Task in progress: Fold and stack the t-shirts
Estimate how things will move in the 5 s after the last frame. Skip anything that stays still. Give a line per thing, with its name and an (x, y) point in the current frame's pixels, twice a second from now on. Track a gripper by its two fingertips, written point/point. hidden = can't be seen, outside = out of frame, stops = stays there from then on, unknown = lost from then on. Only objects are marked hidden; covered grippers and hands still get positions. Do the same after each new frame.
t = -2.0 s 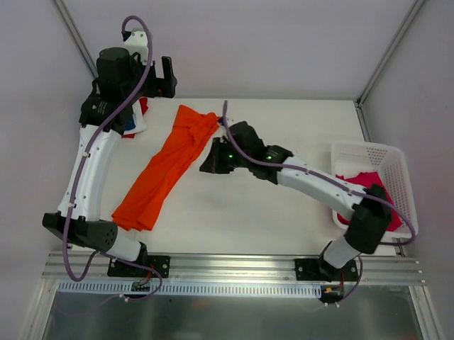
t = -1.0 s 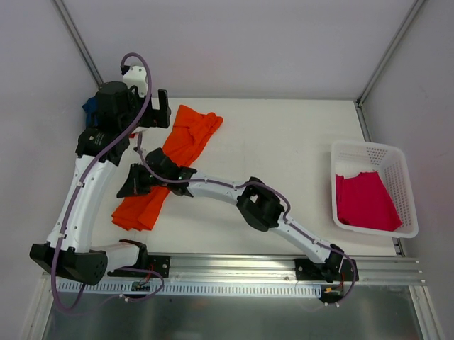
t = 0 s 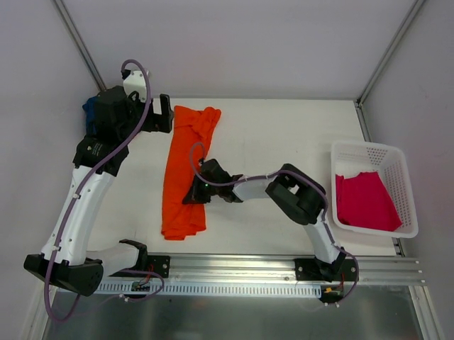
orange t-shirt: (187, 172) (194, 173) stops
robot's left gripper: (144, 106)/(174, 112) (149, 113)/(177, 119) (146, 106)/(175, 114) (151, 194)/(172, 189) (163, 214)/(180, 205) (170, 225)/(187, 214) (176, 223)/(195, 214) (177, 222)/(193, 214) (183, 224)/(195, 217) (185, 223)/(197, 217) (187, 223)/(194, 219)
robot's right gripper: (184, 202)/(184, 202) (198, 202)/(199, 202) (180, 186)/(202, 182) (240, 208)/(263, 204) (234, 222)/(256, 220) (217, 223)/(239, 221) (203, 219)/(224, 218) (198, 219)/(219, 217) (198, 220)/(218, 219) (205, 224)/(212, 224) (209, 226)/(209, 226)

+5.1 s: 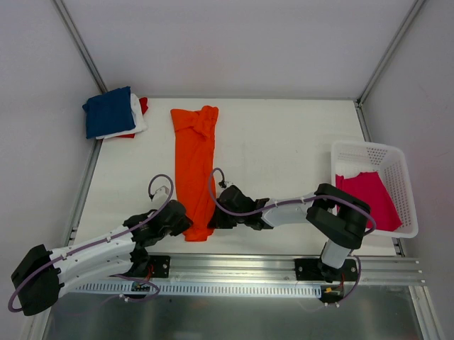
orange t-shirt: (196, 172) (199, 175) (207, 180) (204, 178) (201, 172) (200, 168) (199, 165) (200, 165) (200, 165) (200, 163) (198, 160)
robot's left gripper: (190, 222)/(191, 221) (194, 226)/(195, 226) (210, 230)/(211, 230) (208, 223)/(208, 223) (201, 213)/(201, 213) (189, 196)/(189, 196) (186, 187)/(186, 187) (191, 181)/(192, 181) (193, 178)/(194, 178) (193, 178)/(194, 178) (188, 169)/(189, 169)
robot's right gripper: (209, 226)/(209, 226) (213, 230)/(213, 230) (238, 230)/(238, 230) (231, 222)/(231, 222) (221, 203)/(221, 203) (216, 190)/(216, 190) (214, 184)/(214, 184) (218, 179)/(218, 179) (218, 176)/(218, 176) (218, 176)/(218, 176) (214, 170)/(218, 170)

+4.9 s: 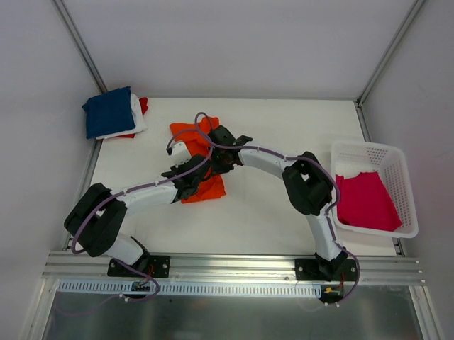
robot's left gripper: (190, 173)/(190, 173) (178, 165)/(186, 160) (177, 138)/(192, 127) (170, 109)/(174, 106) (162, 132)/(163, 132) (161, 137)/(161, 137) (161, 138)/(161, 138) (161, 140)/(162, 140) (162, 142)/(162, 142) (162, 144)/(163, 144) (165, 147)/(166, 147)
robot's right gripper: (215, 173)/(215, 173) (217, 165)/(226, 164) (221, 170)/(231, 169) (228, 152)/(228, 152) (193, 182)/(193, 182) (198, 186)/(198, 186) (201, 187)/(201, 187) (198, 180)/(198, 180) (198, 164)/(198, 164) (187, 152)/(207, 150) (191, 114)/(214, 109)

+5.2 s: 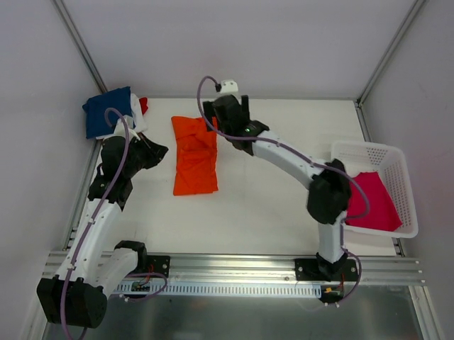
robot's left gripper: (166, 147)/(167, 147) (172, 181)/(186, 171) (177, 185)/(189, 175) (172, 188)/(184, 178) (166, 197)/(177, 187) (173, 193)/(184, 183) (180, 192)/(183, 189) (181, 191)/(181, 191) (184, 192)/(184, 191) (185, 183)/(186, 183) (186, 166)/(186, 166)
robot's right gripper: (213, 119)/(237, 115) (232, 182)/(255, 181) (215, 186)/(234, 189) (200, 175)/(216, 182) (203, 178)/(216, 184) (204, 179)/(217, 185) (212, 182)/(215, 183) (213, 183)/(213, 183) (216, 194)/(216, 194) (216, 182)/(216, 182) (216, 162)/(216, 162)

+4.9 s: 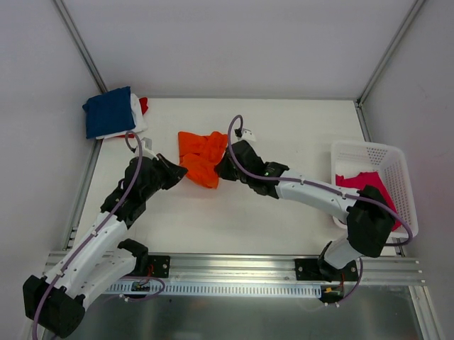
orange t-shirt: (202, 157) (201, 157) (200, 154) (203, 143) (205, 131) (210, 125) (215, 125) stops
robot's left gripper: (186, 169)/(186, 169) (183, 158)/(184, 157) (180, 145)/(180, 144) (192, 142)/(193, 142) (192, 109)/(193, 109) (179, 111)/(193, 103) (189, 115)/(201, 108) (193, 108)/(207, 103) (170, 124)/(191, 128) (152, 162)/(176, 166) (150, 164)/(175, 167)
robot's right gripper: (216, 168)/(216, 168) (213, 148)/(213, 148) (216, 136)/(216, 136) (222, 129)/(222, 129) (222, 107)/(222, 107) (226, 116)/(226, 116) (238, 116)/(238, 116) (226, 98)/(248, 104) (214, 83)/(214, 83) (207, 106)/(207, 106) (209, 112)/(209, 112)

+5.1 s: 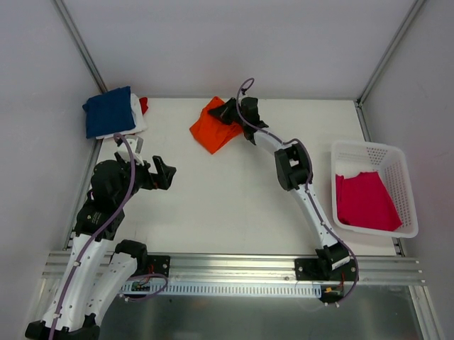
orange t-shirt: (217, 125) (220, 125) (244, 114) (260, 113) (266, 113) (266, 113) (266, 113) (266, 113) (266, 113) (266, 113) (262, 110)
robot's left gripper: (150, 164)/(175, 168) (153, 166)/(178, 171) (157, 168)/(181, 174) stops
robot's right gripper: (210, 112)/(210, 112) (213, 114)/(213, 114) (245, 98)/(245, 98) (268, 101)/(268, 101) (288, 81)/(292, 98) (291, 81)/(299, 99) (269, 135)/(280, 152) (257, 129)/(265, 147) (276, 124)/(283, 142) (276, 118)/(283, 136) (272, 107)/(277, 124)

